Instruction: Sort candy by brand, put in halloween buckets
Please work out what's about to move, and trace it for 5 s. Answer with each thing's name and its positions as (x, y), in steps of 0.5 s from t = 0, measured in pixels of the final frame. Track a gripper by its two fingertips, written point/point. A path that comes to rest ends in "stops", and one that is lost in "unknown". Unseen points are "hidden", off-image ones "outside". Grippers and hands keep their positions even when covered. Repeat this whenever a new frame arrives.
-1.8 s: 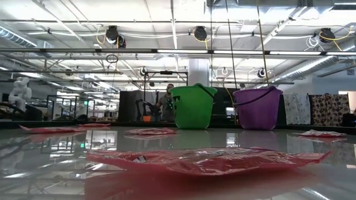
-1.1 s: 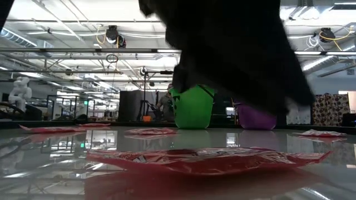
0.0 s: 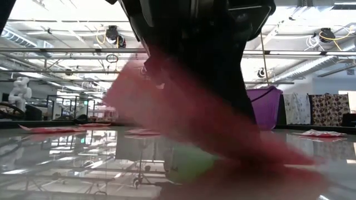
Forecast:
red candy packet: (197, 114) (201, 137) (142, 21) hidden hidden hidden hidden hidden hidden hidden hidden
robot's left gripper: (236, 170)/(247, 174) (259, 108)/(259, 108) outside outside outside outside outside outside (87, 3)/outside (98, 62)/(103, 63) (73, 110)/(78, 113)

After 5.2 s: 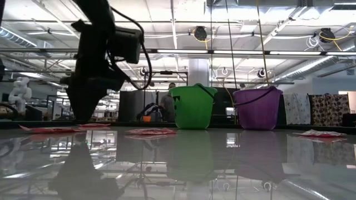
red candy packet: (53, 130) (54, 130) (84, 114) (121, 90) hidden hidden hidden hidden hidden hidden hidden
robot's left gripper: (78, 119)/(85, 121) (64, 132)/(71, 134) (105, 122)/(105, 122) (160, 60)/(160, 60) outside outside outside (165, 15)/(173, 5) (108, 76)/(113, 77) (89, 109)/(92, 111) (84, 117)/(92, 120)
robot's right gripper: outside outside outside outside outside outside outside outside outside outside/(293, 8) outside/(286, 9)

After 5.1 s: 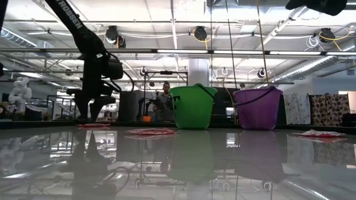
red candy packet: (95, 125) (95, 125) (97, 124) (103, 113) (83, 74) (30, 24) hidden hidden hidden hidden hidden
robot's left gripper: (85, 117)/(94, 120) (85, 127)/(94, 129) (91, 129)/(91, 129) (96, 106)/(96, 106) (82, 63)/(82, 63) outside outside outside outside (104, 25)/(110, 10) (240, 39)/(243, 26)
robot's right gripper: outside/(287, 9) outside/(295, 7) outside/(297, 7) outside/(296, 7) outside/(295, 7) (294, 2)/(288, 11) (289, 6)/(284, 13) (290, 6)/(284, 13) (301, 13)/(294, 20) (325, 35)/(323, 39) (325, 35)/(324, 39)

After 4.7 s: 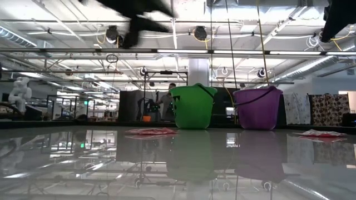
red candy packet: (320, 134) (320, 134) (320, 134) (320, 134) (319, 133) (318, 132) (309, 105) (298, 71) (177, 29) hidden (43, 2)
robot's left gripper: (169, 32)/(173, 19) (285, 36)/(290, 24) (327, 83)/(336, 78) (302, 121)/(311, 122) (303, 122)/(316, 123) (296, 143)/(312, 146) (303, 139)/(303, 139) (283, 58)/(283, 58) (164, 9)/(164, 9) outside outside
robot's right gripper: (326, 38)/(325, 41) (335, 36)/(335, 41) outside outside outside outside outside outside outside outside outside

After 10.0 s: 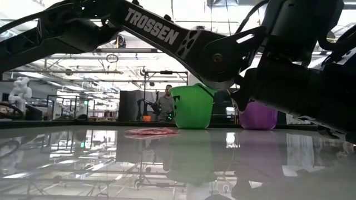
robot's right gripper: outside outside outside outside outside outside outside outside outside outside (302, 61)/(302, 61)

